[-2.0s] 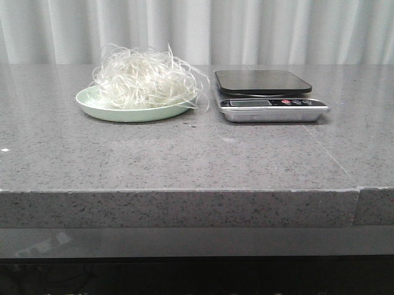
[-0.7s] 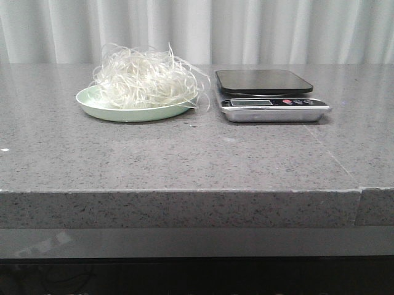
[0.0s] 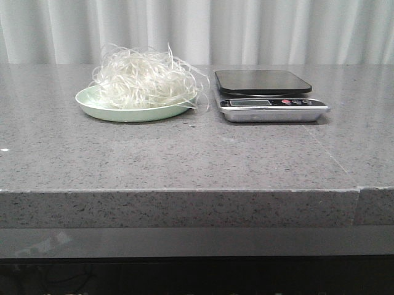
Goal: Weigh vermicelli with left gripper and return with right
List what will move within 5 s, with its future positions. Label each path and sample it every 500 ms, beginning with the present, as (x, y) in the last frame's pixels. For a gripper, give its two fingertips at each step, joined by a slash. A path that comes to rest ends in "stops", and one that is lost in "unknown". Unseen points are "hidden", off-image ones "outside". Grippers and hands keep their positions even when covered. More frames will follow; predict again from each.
white vermicelli bundle: (147, 80) (147, 80) (147, 80) (147, 80) (147, 80) (147, 80) (147, 82) (146, 83) (145, 84) (137, 59) (198, 21)
left gripper: outside outside outside outside (60, 35)/(104, 36) (100, 34)/(139, 36) (117, 62)/(150, 63) (122, 69)/(143, 70) (126, 71)/(137, 72) (126, 26)/(135, 27) outside

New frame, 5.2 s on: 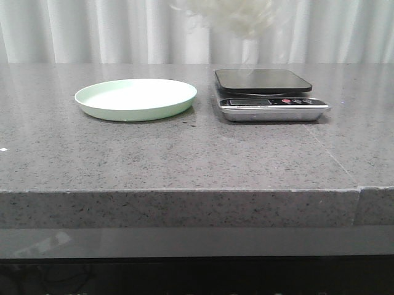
white vermicelli bundle: (235, 7) (259, 38) (254, 51) (253, 57) stops

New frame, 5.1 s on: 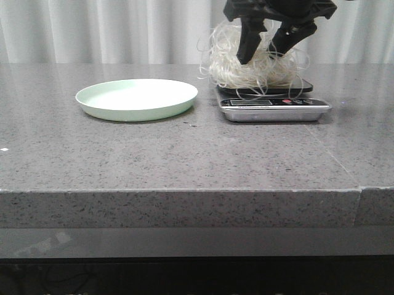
white vermicelli bundle: (254, 58) (215, 42) (177, 27) (139, 11) (138, 47) (137, 82) stops
right gripper: (243, 63)/(273, 57) outside outside outside outside (117, 33)/(154, 30) outside outside outside outside outside

